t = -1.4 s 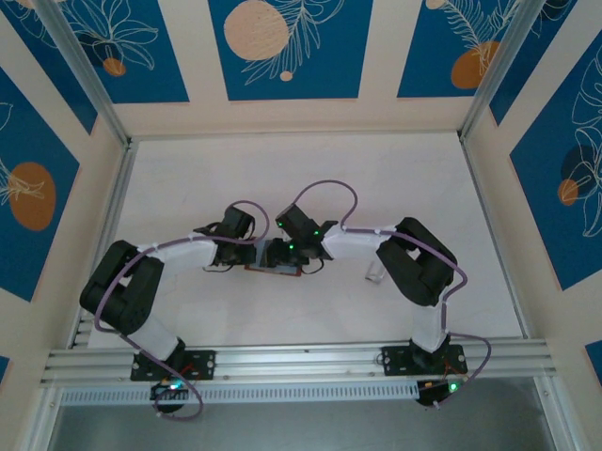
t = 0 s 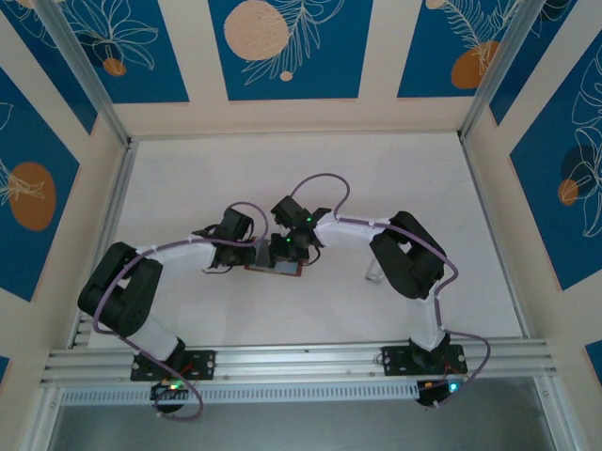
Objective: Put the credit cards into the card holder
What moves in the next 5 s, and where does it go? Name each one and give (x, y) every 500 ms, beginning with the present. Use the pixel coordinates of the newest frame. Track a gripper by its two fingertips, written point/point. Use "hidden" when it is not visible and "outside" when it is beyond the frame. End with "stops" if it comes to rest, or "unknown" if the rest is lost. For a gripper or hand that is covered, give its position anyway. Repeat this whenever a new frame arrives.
brown leather card holder: (274, 256) (274, 256) (275, 256) (276, 256) (280, 255) (283, 256) (271, 258) (263, 257) (255, 255) (253, 252) (255, 249)
dark gray credit card: (262, 254) (262, 254) (263, 254) (263, 255) (269, 255) (274, 256) (267, 257) (259, 256) (251, 254) hidden hidden
robot's left gripper: (244, 255)/(249, 255) (244, 255)/(249, 255) (243, 257)/(249, 256) (244, 260)/(251, 260) (246, 263)/(253, 263) (263, 263)/(270, 263) (245, 266)/(252, 264) (222, 275)/(222, 275) (224, 269)/(224, 269) (237, 265)/(237, 265) (239, 263)/(240, 263)
robot's right gripper: (273, 258)/(278, 259) (267, 256)/(272, 256) (270, 255)/(276, 255) (301, 245)/(311, 244) (312, 249)/(312, 249) (310, 241)/(310, 241) (272, 243)/(272, 243) (260, 243)/(260, 243) (269, 244)/(270, 244) (253, 238)/(254, 238) (234, 241)/(234, 241)

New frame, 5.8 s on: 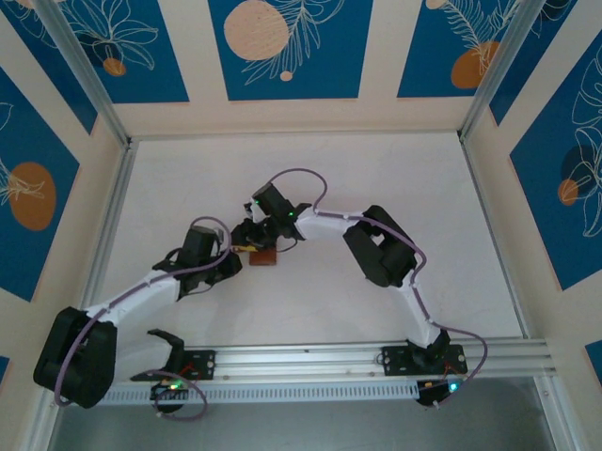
brown leather card holder: (263, 247) (264, 246) (264, 246) (260, 248) (258, 247) (259, 248) (319, 256) (327, 260) (322, 263) (319, 265) (316, 267)
robot's left gripper: (238, 265)/(240, 264) (249, 247)/(251, 246) (265, 239)/(268, 238) (251, 251)/(253, 251) (250, 250)/(253, 249) (248, 251)/(253, 249) (239, 253)/(245, 252) (236, 255)/(242, 253) (233, 253)/(240, 251) (222, 252)/(231, 250) (291, 245)/(296, 245)
robot's right gripper: (232, 244)/(241, 246) (256, 225)/(265, 226) (280, 243)/(289, 246) (276, 247)/(286, 249) (263, 247)/(272, 250) (266, 248)/(267, 248) (339, 251)/(340, 251) (344, 247)/(345, 246) (334, 255)/(335, 254) (294, 276)/(305, 270) (336, 253)/(345, 253)

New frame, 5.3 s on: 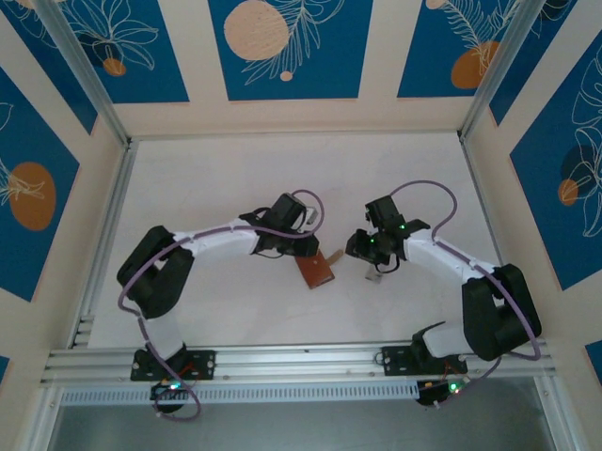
robot's left gripper: (313, 249)/(317, 250) (314, 257)/(317, 258) (314, 258)/(317, 258) (314, 258)/(317, 258) (314, 258)/(317, 258) (314, 258)/(317, 258) (314, 258)/(317, 258) (309, 258)/(312, 258) (294, 268)/(297, 268) stops
robot's right gripper: (350, 251)/(359, 254) (341, 252)/(348, 255) (336, 247)/(339, 248) (335, 249)/(338, 251) (335, 250)/(338, 252) (334, 253)/(335, 253) (321, 261)/(322, 261) (316, 261)/(316, 261) stops

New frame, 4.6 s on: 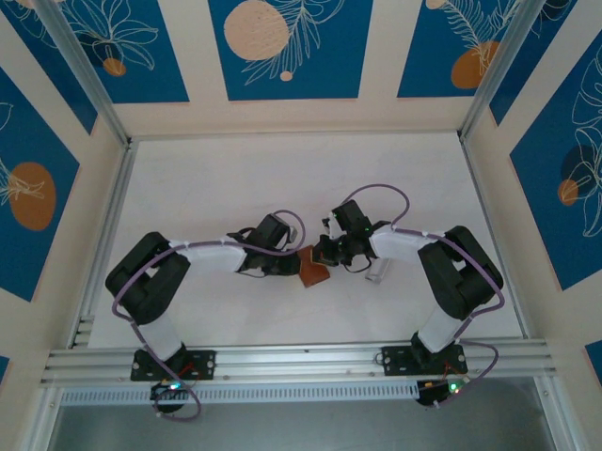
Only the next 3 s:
robot's left gripper: (296, 268)/(299, 268) (297, 268)/(300, 268) (297, 263)/(301, 263) (230, 218)/(262, 219) (160, 227)/(194, 222) (158, 220)/(191, 214) (175, 216)/(207, 216)
robot's right gripper: (313, 260)/(313, 260) (313, 261)/(313, 261) (314, 259)/(318, 260) (343, 215)/(376, 220) (400, 220)/(432, 230) (400, 209)/(431, 216) (382, 212)/(412, 212)

